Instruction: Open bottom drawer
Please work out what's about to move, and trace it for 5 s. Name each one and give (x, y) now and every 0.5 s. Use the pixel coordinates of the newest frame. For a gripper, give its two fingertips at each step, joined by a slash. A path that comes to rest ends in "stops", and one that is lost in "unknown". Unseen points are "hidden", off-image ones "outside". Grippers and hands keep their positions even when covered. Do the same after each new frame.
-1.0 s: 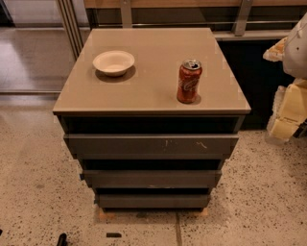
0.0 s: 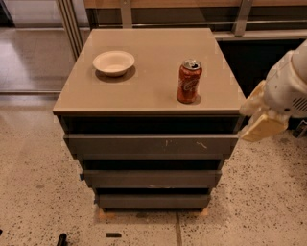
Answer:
robot gripper with yellow fingers: (241, 111)/(241, 135) (210, 162)/(210, 171) (198, 181)/(198, 185) (194, 186)/(194, 190) (185, 197)/(185, 200) (182, 205)/(182, 208) (181, 211)/(181, 214) (181, 216)/(181, 220) (181, 222)/(181, 225) (183, 215)/(183, 234) (186, 201)/(184, 244)

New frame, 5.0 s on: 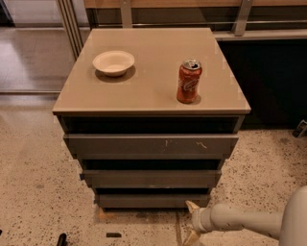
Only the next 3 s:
robot gripper with yellow fingers: (186, 201)/(184, 244) (185, 196)/(183, 241) (181, 192)/(180, 236) (178, 189)/(177, 231) (177, 189)/(176, 229) (177, 190)/(175, 229) (178, 192)/(176, 231)

